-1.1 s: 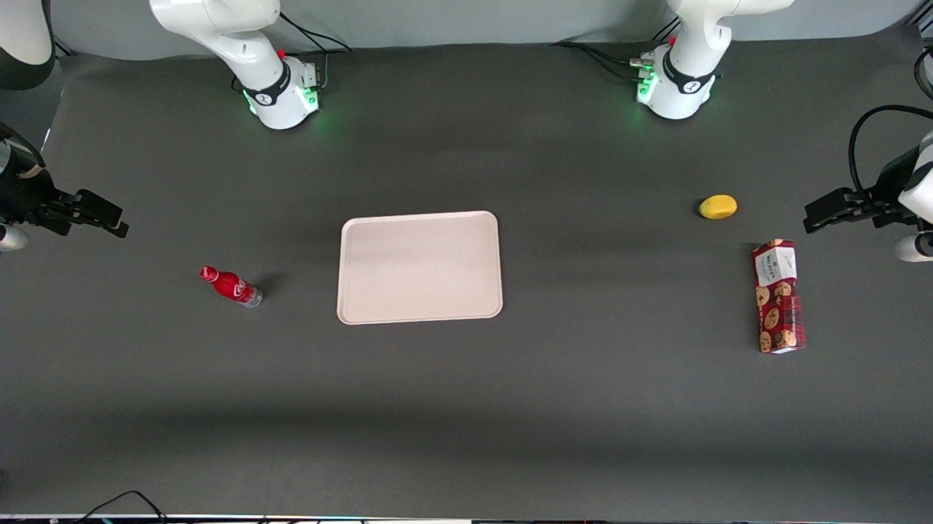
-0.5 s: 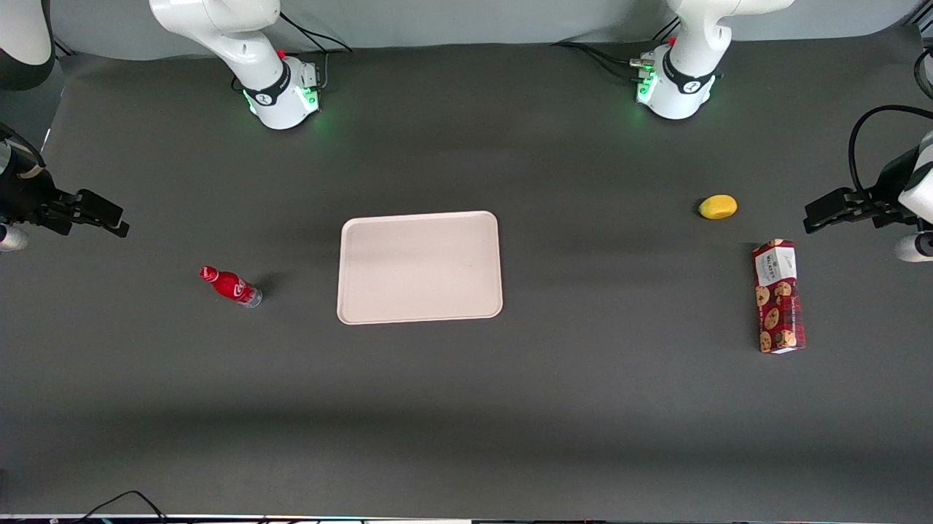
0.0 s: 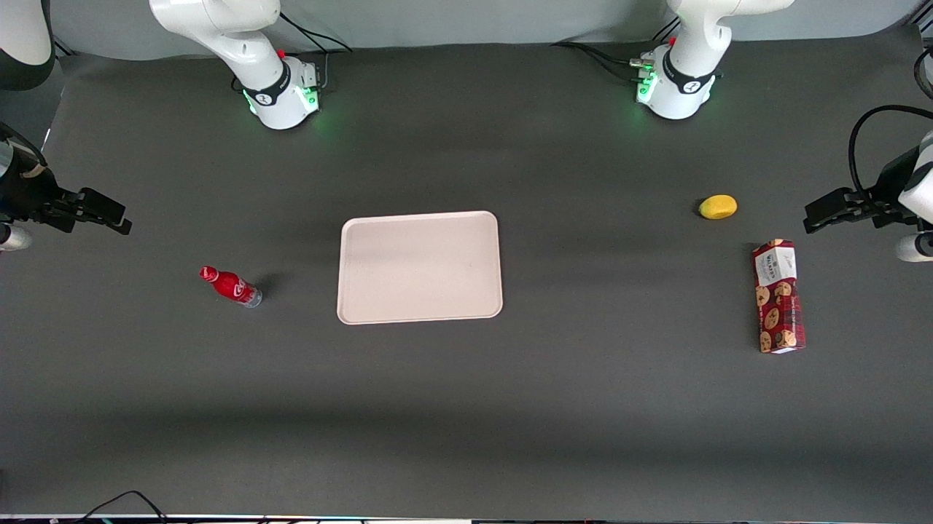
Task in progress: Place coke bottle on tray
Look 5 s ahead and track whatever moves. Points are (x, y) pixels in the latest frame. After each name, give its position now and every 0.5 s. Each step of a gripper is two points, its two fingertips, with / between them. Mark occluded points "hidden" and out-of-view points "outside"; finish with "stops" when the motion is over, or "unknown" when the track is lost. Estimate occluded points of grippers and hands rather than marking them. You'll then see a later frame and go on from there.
red coke bottle: (232, 287) (232, 287) (232, 287) (232, 287) (232, 287) (232, 287) (232, 287) (232, 287) (232, 287) (233, 287) (207, 271)
gripper: (76, 228)/(128, 230) (80, 224)/(132, 226) (83, 221)/(134, 223) (111, 221)/(159, 223) (151, 255)/(195, 254) (182, 267)/(221, 263) (189, 277)/(228, 273) (195, 280)/(233, 277) (203, 282)/(232, 279) (211, 283)/(228, 281) (183, 275)/(201, 272)

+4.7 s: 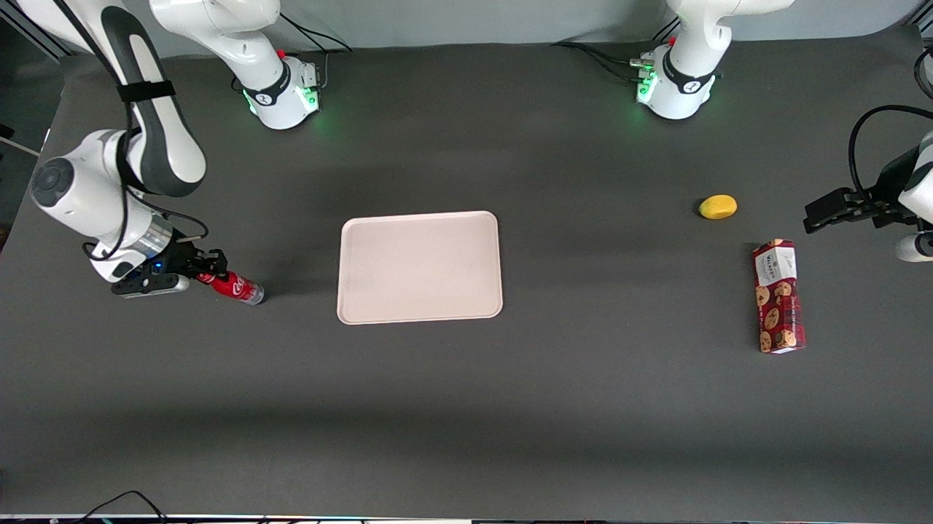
red coke bottle: (233, 287) (191, 261) (209, 241) (242, 234) (299, 250) (356, 266) stops
gripper: (210, 281)/(226, 279) (162, 256)/(182, 251) (140, 219)/(162, 213) (233, 216)/(256, 214) (307, 243)/(327, 243) (337, 253)/(355, 253) (341, 257)/(358, 257) (339, 258)/(360, 258) (328, 259)/(368, 258) (301, 254)/(346, 254) (159, 186)/(213, 185)

